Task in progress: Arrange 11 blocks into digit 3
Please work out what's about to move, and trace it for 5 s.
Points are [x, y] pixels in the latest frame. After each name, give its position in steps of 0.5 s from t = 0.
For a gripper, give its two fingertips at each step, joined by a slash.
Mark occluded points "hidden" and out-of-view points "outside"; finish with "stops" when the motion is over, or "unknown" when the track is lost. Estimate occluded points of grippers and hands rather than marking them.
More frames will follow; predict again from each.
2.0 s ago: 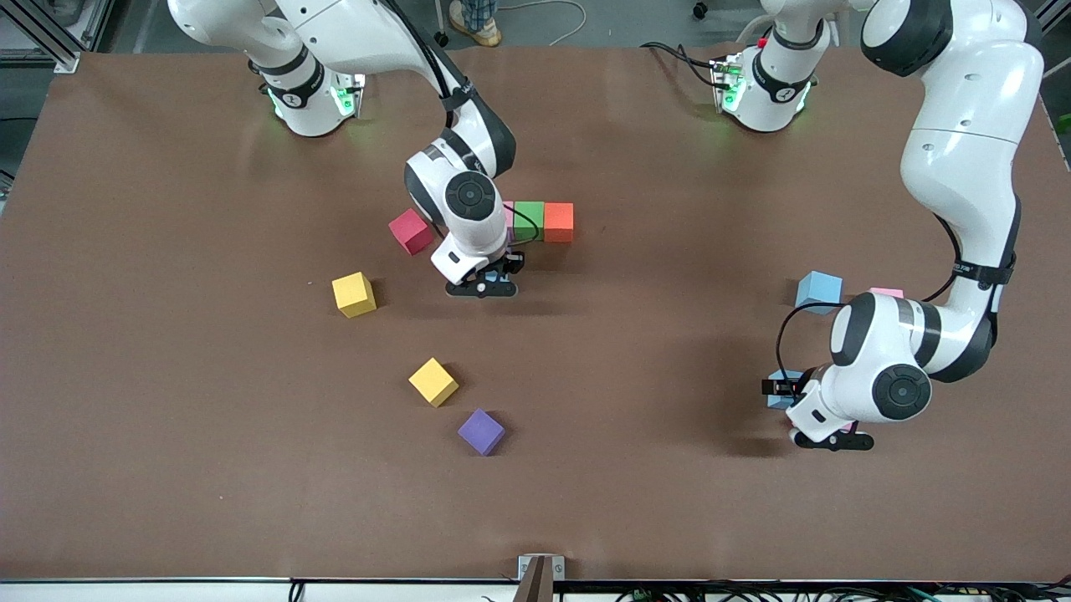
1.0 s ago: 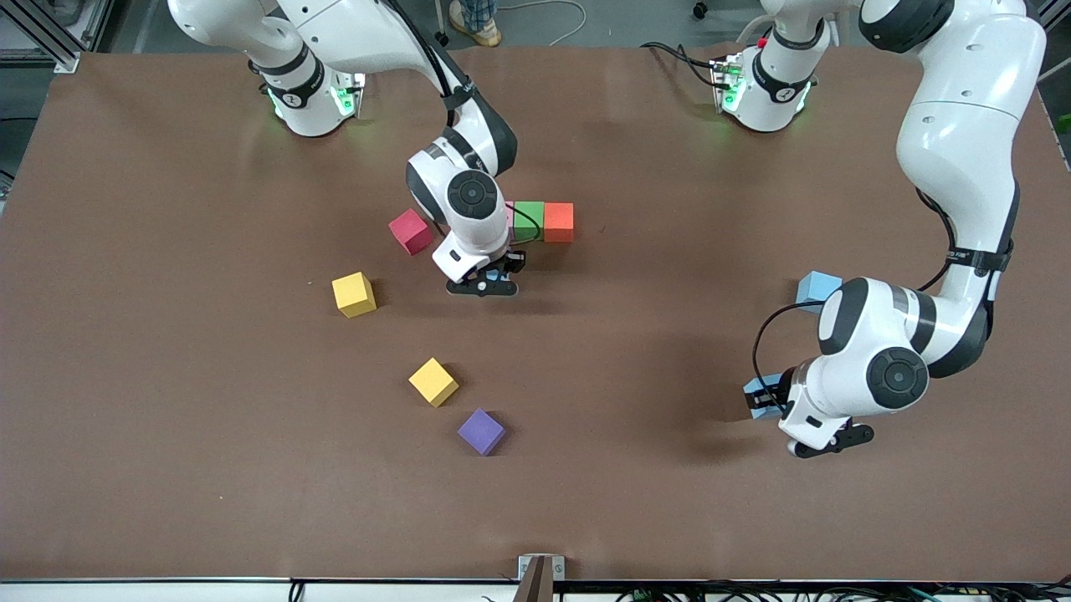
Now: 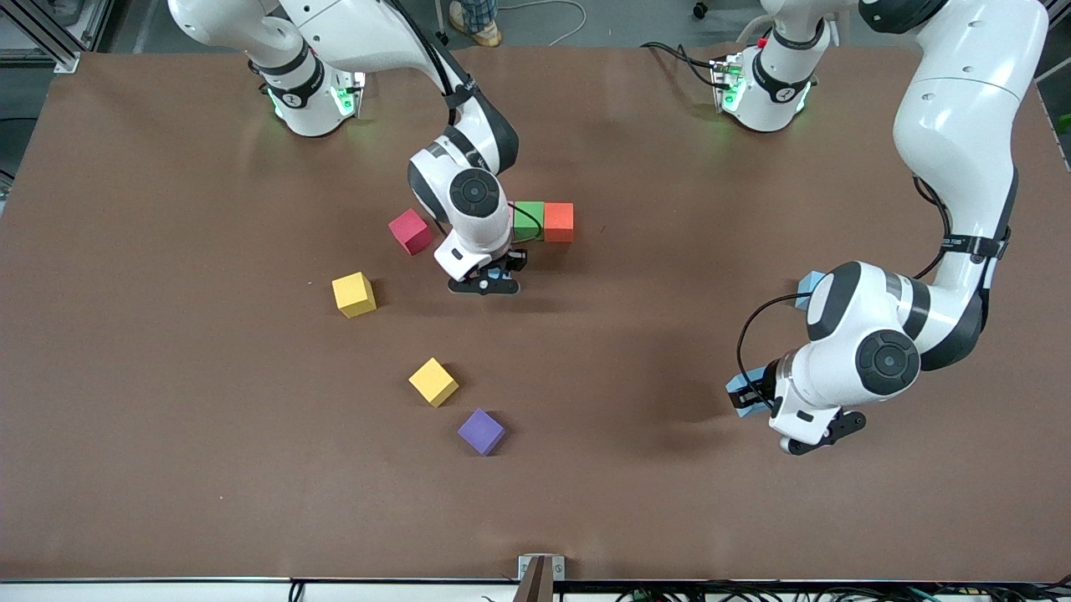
light blue block: [748, 391] [744, 391] [732, 388] [710, 383] [699, 380] [695, 376] [655, 357] [613, 332] [586, 314] [560, 295] [542, 284]
red block: [412, 231] [412, 231] [412, 231] hidden [412, 231] [412, 231] [412, 231] [412, 233] [420, 242] [431, 264] [470, 301]
robot's left gripper: [738, 396]/[765, 385] [734, 395]/[761, 383] [723, 393]/[749, 380] [701, 389]/[725, 373] [691, 385]/[715, 369] [687, 385]/[709, 367] [650, 371]/[667, 348] [612, 348]/[620, 320] [585, 330]/[583, 302] [560, 308]/[556, 283] [541, 297]/[539, 273]
robot's right gripper: [480, 271]/[504, 272] [473, 271]/[516, 272] [459, 266]/[503, 277] [401, 259]/[442, 280] [381, 236]/[413, 264] [388, 224]/[415, 252] [397, 214]/[422, 241] [400, 217]/[419, 238] [409, 227]/[424, 241] [419, 251]/[438, 262] [455, 290]/[477, 295]

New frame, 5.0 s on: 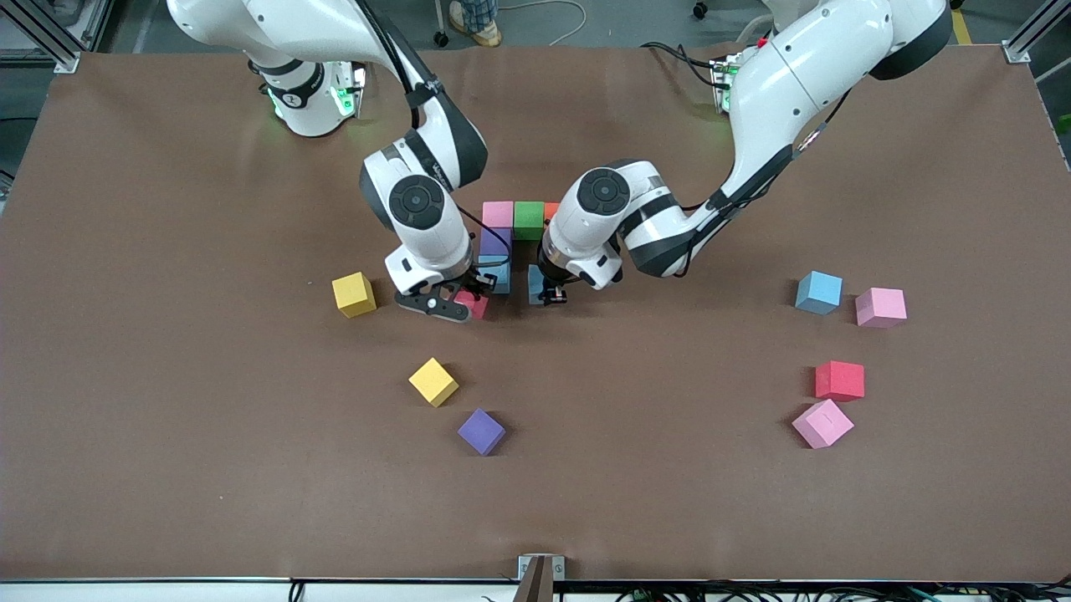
red block: [470, 301] [484, 309] [490, 308] stops
robot's left gripper: [542, 297]/[539, 273] [534, 292]/[532, 269] [528, 291]/[527, 268] [527, 291]/[525, 268] [527, 290]/[525, 267] [524, 288]/[523, 265] [525, 289]/[523, 263] [528, 301]/[525, 262] [550, 312]/[548, 271] [596, 341]/[600, 296] [689, 392]/[705, 346]
robot's right gripper: [455, 290]/[477, 295] [469, 305]/[492, 306] [476, 308]/[499, 308] [481, 304]/[503, 304] stops

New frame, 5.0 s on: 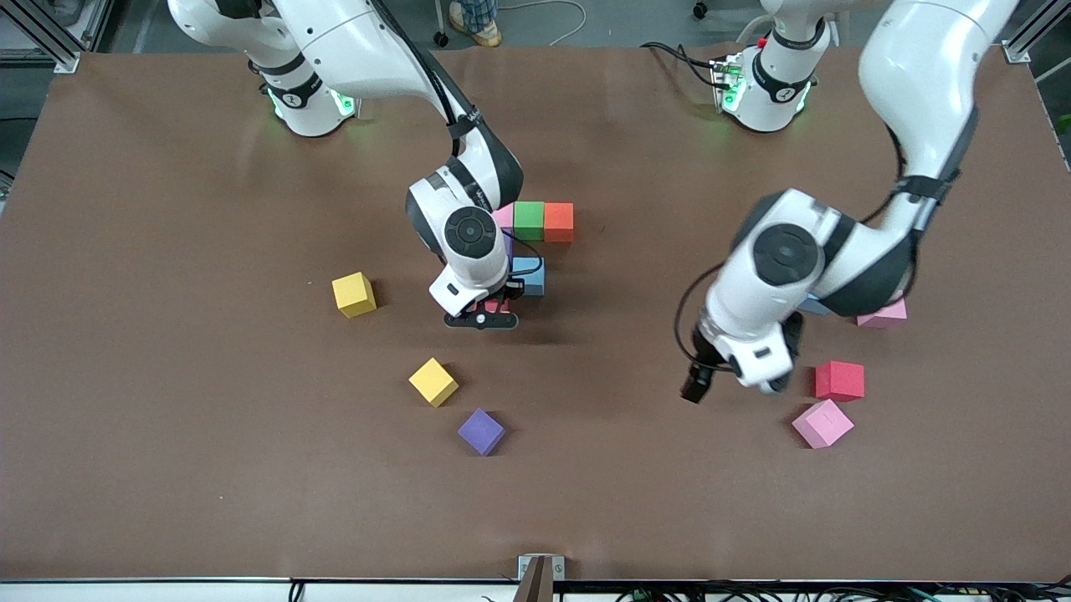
yellow block: [433, 381] [433, 381] [433, 381] [433, 381] [433, 381] [433, 381] [433, 381] [433, 381] [432, 380] [458, 370] [470, 369]
pink block: [822, 423] [822, 423] [822, 423] [822, 423] [822, 423] [822, 423] [810, 428] [750, 412] [661, 379] [610, 342] [574, 304]
robot's left gripper: [687, 391]/[703, 345] [780, 419]/[813, 385] [823, 418]/[863, 395] [829, 424]/[869, 407] [820, 441]/[857, 419] [809, 440]/[844, 418] [804, 438]/[824, 423] [753, 426]/[767, 403] [664, 396]/[668, 367] [615, 353]/[610, 327] [577, 314]/[573, 289]
robot's right gripper: [478, 299]/[500, 299] [472, 298]/[506, 298] [471, 301]/[515, 301] [438, 323]/[484, 328] [340, 336]/[384, 354] [384, 334]/[421, 364] [398, 361]/[432, 391] [403, 368]/[436, 397] [412, 375]/[436, 396] [440, 368]/[461, 382] [455, 372]/[482, 374]

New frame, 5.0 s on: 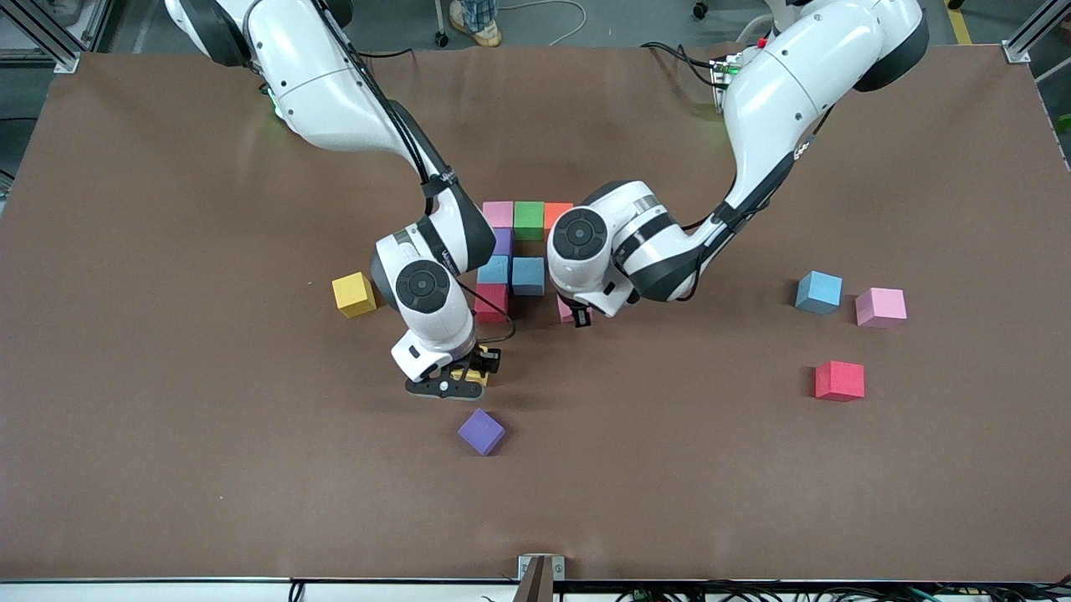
yellow block: [470, 370] [479, 357] [483, 350] [484, 346] [487, 343] [488, 338] stops
pink block: [574, 304] [568, 291] [564, 285] stops
robot's left gripper: [577, 314]/[573, 289] [569, 299]/[566, 275] [566, 294]/[564, 270] [564, 293]/[563, 269] [565, 293]/[564, 269] [562, 293]/[561, 269] stops
robot's right gripper: [455, 372]/[482, 374] [463, 367]/[490, 365] [470, 353]/[496, 352] [468, 350]/[494, 350] [472, 349]/[498, 349] stops

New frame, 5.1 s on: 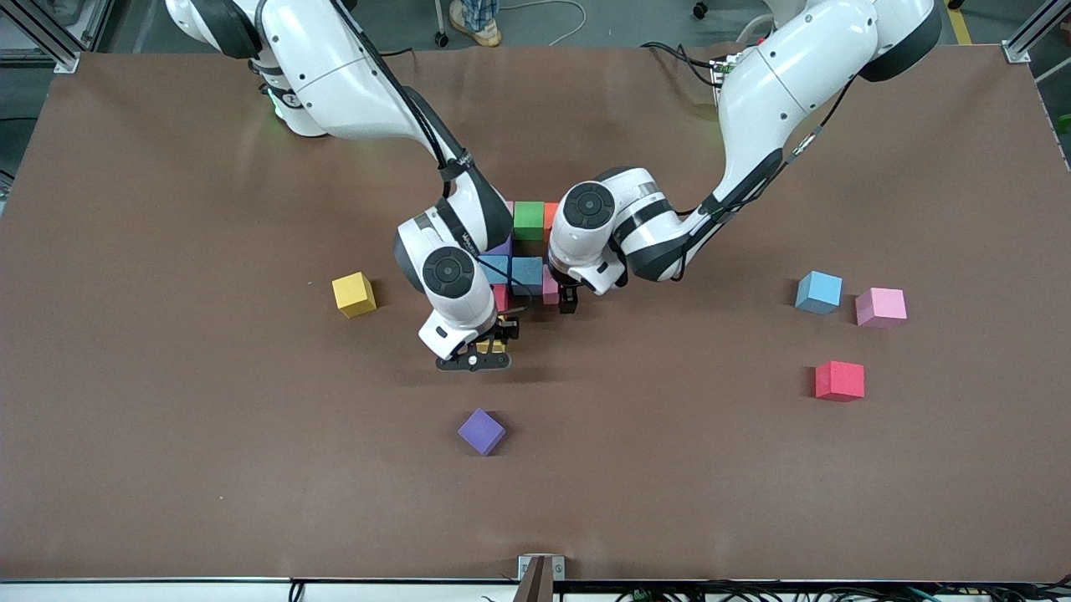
robot's left gripper: [562, 303]/[559, 264] [564, 314]/[562, 272] [585, 335]/[589, 291] [630, 366]/[642, 318] [675, 387]/[693, 338] [720, 389]/[749, 343] [786, 388]/[823, 345] [827, 367]/[877, 333] [861, 341]/[921, 319] [866, 305]/[931, 290] [918, 263]/[988, 255]
robot's right gripper: [471, 342]/[502, 340] [464, 340]/[507, 337] [458, 334]/[504, 331] [414, 329]/[464, 328] [344, 324]/[395, 331] [281, 327]/[335, 335] [214, 325]/[269, 327] [206, 322]/[262, 323] [163, 321]/[220, 320] [128, 307]/[187, 306] [42, 274]/[105, 275]

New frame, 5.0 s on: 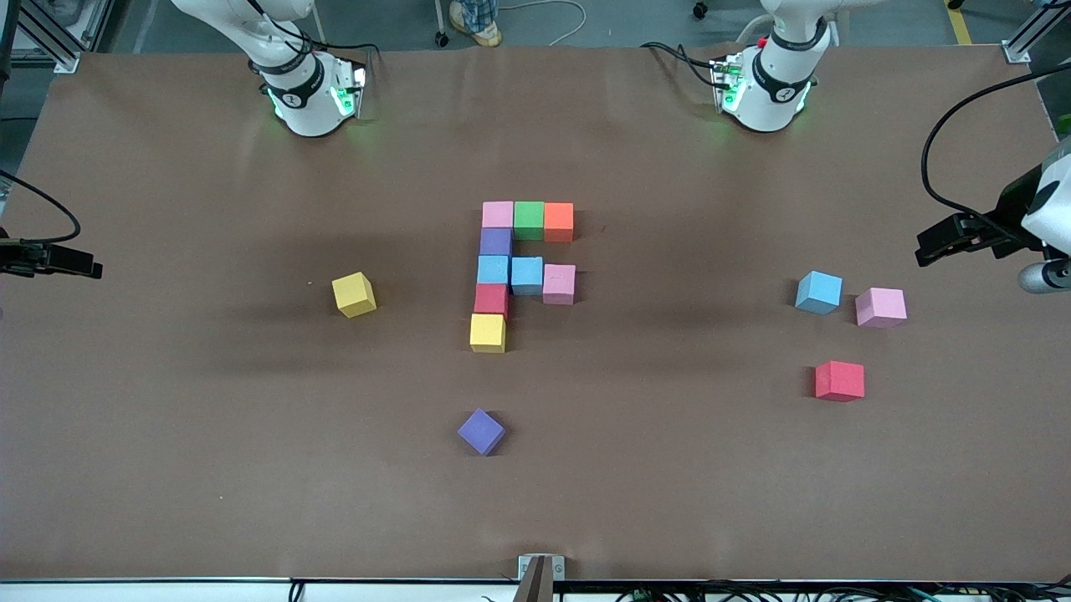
red block: [840, 381] [840, 381] [840, 381] [840, 381] [840, 381] [840, 381] [837, 381] [807, 391] [750, 392] [688, 378] [641, 363]
robot's left gripper: [917, 264]/[987, 255] [856, 320]/[917, 317] [839, 366]/[896, 363] [823, 398]/[876, 402] [829, 395]/[879, 403] [822, 388]/[870, 395] [820, 382]/[851, 386] [794, 396]/[823, 394] [740, 403]/[766, 391] [681, 392]/[705, 376] [635, 378]/[656, 356]
robot's right gripper: [45, 275]/[107, 276] [41, 272]/[106, 271] [44, 273]/[109, 271] [36, 274]/[103, 272] [8, 257]/[85, 254] [13, 237]/[90, 231] [27, 226]/[100, 220] [34, 226]/[105, 218] [36, 225]/[109, 216] [40, 215]/[114, 206] [37, 207]/[112, 197]

